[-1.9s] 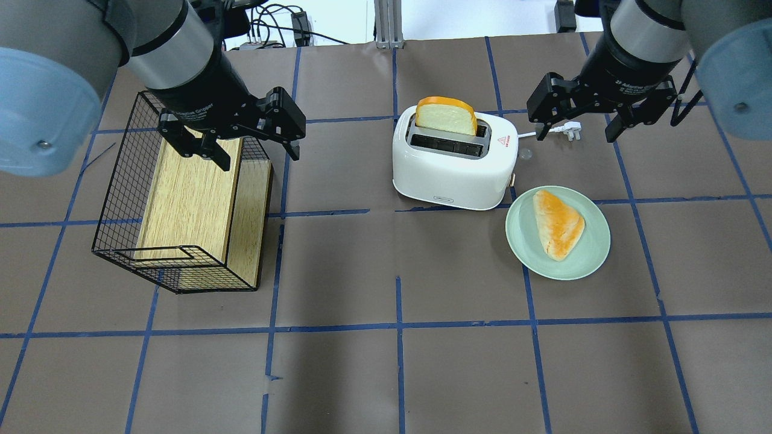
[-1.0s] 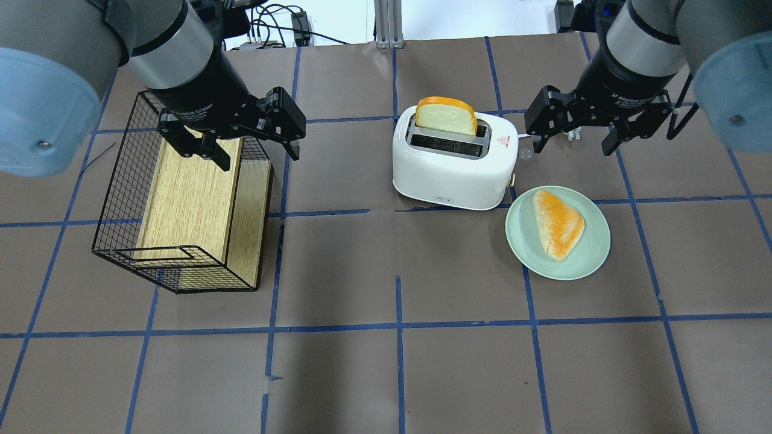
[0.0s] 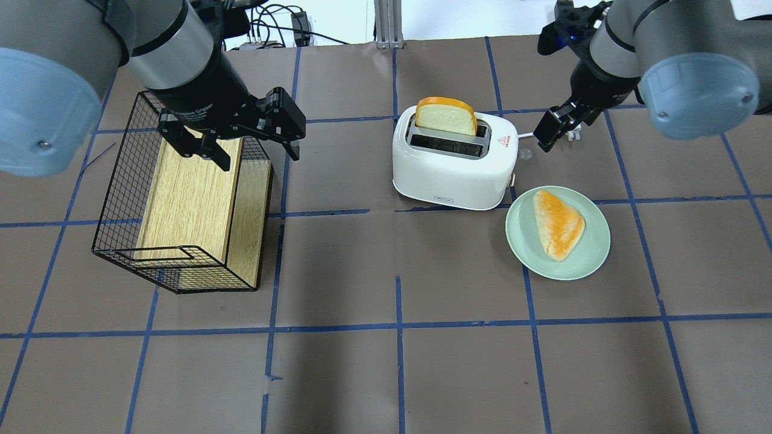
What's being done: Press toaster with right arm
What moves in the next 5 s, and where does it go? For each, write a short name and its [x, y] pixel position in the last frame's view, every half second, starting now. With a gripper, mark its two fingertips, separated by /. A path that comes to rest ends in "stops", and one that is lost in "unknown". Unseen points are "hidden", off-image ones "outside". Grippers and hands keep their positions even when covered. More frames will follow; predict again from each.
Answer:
grey toaster lever: [525, 153] [525, 153] [525, 153] [525, 153] [525, 153] [524, 155] [523, 160] [523, 163] stops
right gripper: [545, 149]/[578, 130] [554, 146]/[568, 137] [560, 142]/[568, 139] [547, 138]/[559, 140] [535, 144]/[550, 146] [531, 155]/[547, 157] [529, 165]/[545, 167] [525, 167]/[542, 168] stops

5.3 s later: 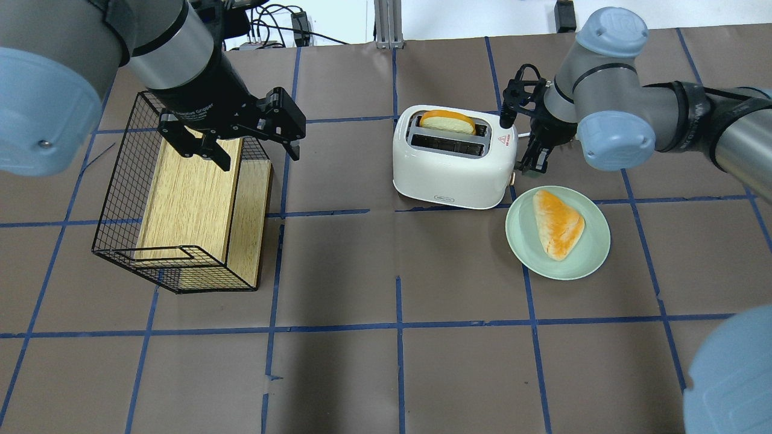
grey toaster lever: [522, 168] [526, 152] [526, 151] [526, 151] [526, 151] [526, 151] [526, 151] hidden hidden hidden hidden
right gripper: [522, 170]/[539, 171] [532, 150]/[544, 147] [540, 144]/[570, 126] [546, 145]/[599, 123] [548, 145]/[606, 127] [545, 143]/[607, 131] [536, 165]/[606, 165] [532, 174]/[602, 173] stops

